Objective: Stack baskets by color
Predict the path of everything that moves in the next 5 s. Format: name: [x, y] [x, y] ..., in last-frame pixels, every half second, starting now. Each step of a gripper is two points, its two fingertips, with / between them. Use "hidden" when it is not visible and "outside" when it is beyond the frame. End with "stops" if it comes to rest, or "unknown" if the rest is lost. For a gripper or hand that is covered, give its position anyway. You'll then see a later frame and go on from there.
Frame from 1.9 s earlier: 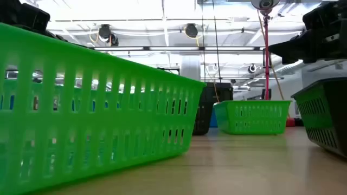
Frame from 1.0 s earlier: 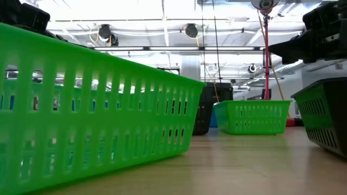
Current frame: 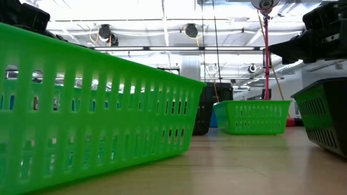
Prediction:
robot's left gripper: [86, 49]/[85, 49] [86, 49]/[85, 49] [86, 49]/[85, 49] [86, 49]/[85, 49] [86, 49]/[85, 49] [86, 49]/[85, 49] [86, 49]/[85, 49] [84, 33]/[83, 32] outside outside [124, 15]/[123, 14]
robot's right gripper: [269, 57]/[269, 57] [269, 56]/[269, 56] [269, 56]/[269, 56] [269, 49]/[269, 49] [268, 3]/[268, 3] outside [248, 2]/[248, 2] [245, 7]/[245, 7] [245, 6]/[245, 6] [245, 8]/[245, 8] [228, 23]/[228, 23]

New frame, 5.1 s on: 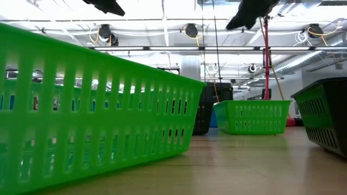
blue plastic basket: [216, 115] [216, 115] [216, 115] [216, 107] [216, 96] [210, 83] [194, 67] [184, 57] [180, 52] [172, 45] [162, 36]
robot's left gripper: [125, 14]/[124, 14] [125, 15]/[124, 14] [125, 15]/[124, 14] [125, 15]/[124, 14] [128, 11]/[128, 10] [148, 22]/[146, 22] [164, 12]/[159, 12] [168, 23]/[164, 26] [168, 36]/[164, 39] [162, 40]/[162, 41] [156, 32]/[155, 32]
robot's right gripper: [223, 32]/[223, 32] [219, 77]/[219, 77] [224, 97]/[221, 96] [225, 110]/[222, 109] [221, 102]/[221, 101] [208, 63]/[207, 62] [200, 52]/[200, 51] [195, 46]/[195, 46] [195, 42]/[195, 41] [192, 37]/[190, 36] [188, 2]/outside

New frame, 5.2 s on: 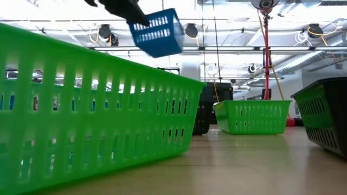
blue plastic basket: [157, 33] [134, 25] [117, 41] [112, 72] [107, 84] [104, 94] [103, 101] [103, 105] [102, 109] [102, 113] [102, 113]
robot's left gripper: [149, 23]/[149, 23] [127, 13]/[127, 13] [110, 29]/[110, 29] [104, 60]/[103, 60] [102, 74]/[101, 74] [103, 82]/[102, 82] [104, 88]/[103, 89] [103, 92]/[102, 93] [109, 86]/[105, 88] [110, 47]/[105, 43] [29, 13]/outside

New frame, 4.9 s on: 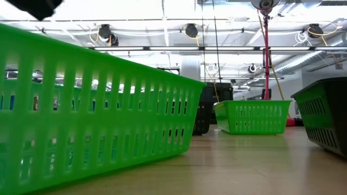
blue plastic basket: [11, 113] [11, 113] [11, 113] [11, 113] [11, 113] [11, 113] [12, 111] [22, 84] [45, 39] [79, 24] [100, 37]
robot's left gripper: [50, 16]/outside outside outside outside outside outside outside outside outside [60, 18]/[59, 18] [79, 31]/[79, 31]

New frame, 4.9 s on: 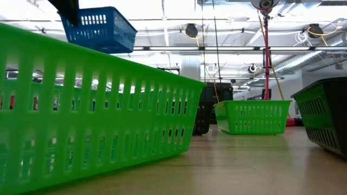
blue plastic basket: [98, 31] [107, 61] [106, 79] [106, 95] [105, 102] [104, 106] [102, 110] stops
robot's left gripper: [79, 27]/[78, 27] [88, 57]/[88, 57] [94, 77]/[93, 78] [90, 90]/[89, 90] [97, 96]/[94, 97] [101, 94]/[94, 98] [105, 81]/[96, 84] [98, 58]/[92, 62] [99, 61]/[93, 65] [98, 60]/[92, 62] [93, 80]/[87, 84]

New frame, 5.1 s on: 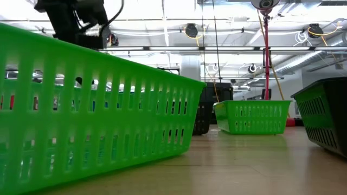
green plastic basket: hidden hidden hidden hidden hidden [115, 66] [125, 58] [144, 52] [148, 49] stops
robot's left gripper: [94, 84]/[88, 88] [88, 101]/[82, 105] [86, 108]/[81, 112] [82, 112]/[82, 112] [90, 93]/[89, 93] [106, 65]/[106, 65] [112, 52]/[112, 52] [133, 49]/[132, 49] stops
robot's right gripper: outside outside outside outside outside outside outside outside outside outside/[173, 1] [170, 32]/[164, 32]

